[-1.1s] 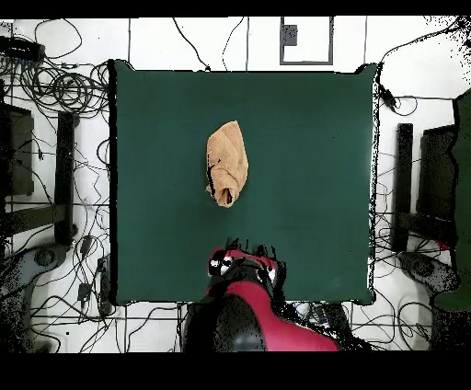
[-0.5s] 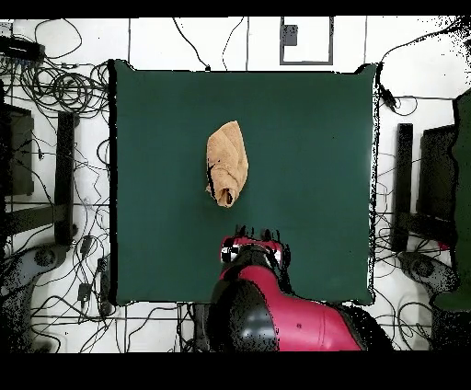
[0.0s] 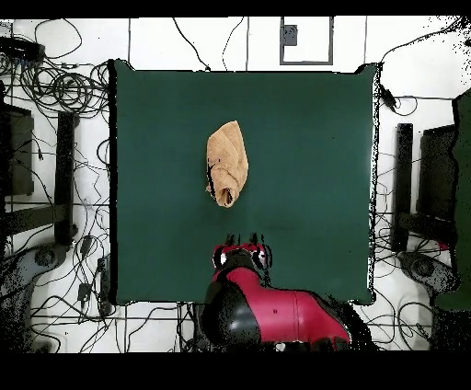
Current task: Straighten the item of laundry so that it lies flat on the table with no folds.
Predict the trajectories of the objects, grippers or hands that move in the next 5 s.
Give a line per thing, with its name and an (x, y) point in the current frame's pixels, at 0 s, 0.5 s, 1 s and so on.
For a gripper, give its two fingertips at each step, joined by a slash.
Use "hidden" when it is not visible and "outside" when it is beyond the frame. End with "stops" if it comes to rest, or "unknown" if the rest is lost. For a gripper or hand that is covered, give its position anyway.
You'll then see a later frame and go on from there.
red and black robot gripper: (232, 235)/(255, 234) (224, 227)/(246, 226) (213, 211)/(233, 213) (202, 190)/(223, 195) (212, 172)/(235, 178) (233, 167)/(255, 171) (242, 184)/(261, 186) (225, 185)/(245, 188) (217, 180)/(237, 187) (220, 181)/(240, 185) (223, 188)/(240, 191)

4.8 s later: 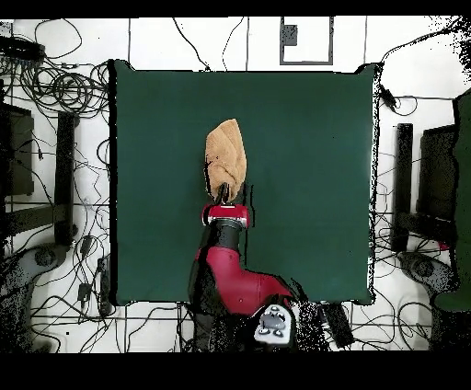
tan towel: (226, 161) (226, 161) (225, 162) (223, 161) (225, 157) (229, 157) (238, 158) (247, 170) (262, 175) (263, 181) (260, 188)
red and black robot gripper: (224, 183)/(244, 185) (219, 193)/(233, 196) (208, 196)/(220, 198) (199, 190)/(207, 191) (205, 181)/(212, 183) (213, 180)/(221, 182) (235, 183)/(242, 185) (253, 193)/(260, 196) (267, 188)/(274, 190) (259, 200)/(266, 204) (237, 211)/(244, 215)

